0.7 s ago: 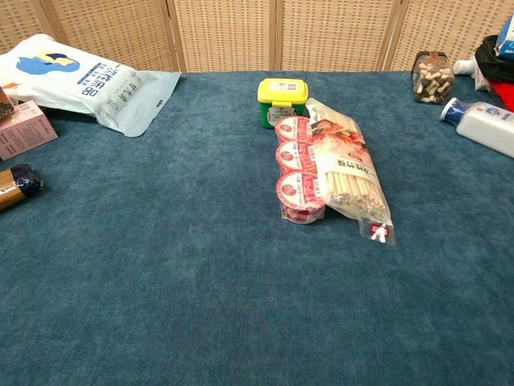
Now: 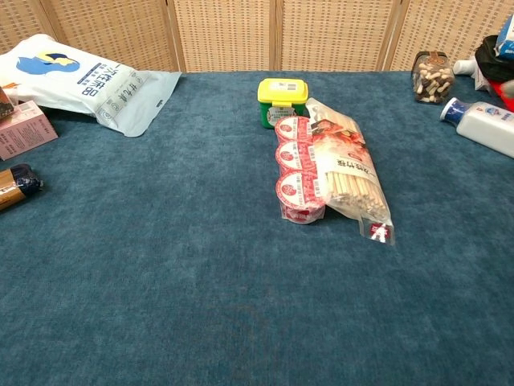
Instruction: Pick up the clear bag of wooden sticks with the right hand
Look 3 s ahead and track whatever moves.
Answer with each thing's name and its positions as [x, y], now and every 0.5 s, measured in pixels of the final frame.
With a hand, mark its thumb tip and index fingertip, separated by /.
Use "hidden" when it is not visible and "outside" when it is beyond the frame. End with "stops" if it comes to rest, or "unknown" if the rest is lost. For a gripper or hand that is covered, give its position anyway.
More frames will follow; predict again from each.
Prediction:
clear bag of wooden sticks: [348, 166] [348, 166] [348, 166] [348, 166] [348, 166] [352, 168] [381, 172]
right robot hand: [512, 174]/[502, 88] [432, 179]/[364, 99] [404, 182]/[327, 128] [393, 180]/[312, 140] [391, 182]/[308, 149] [380, 184]/[317, 161] [395, 176]/[359, 160]

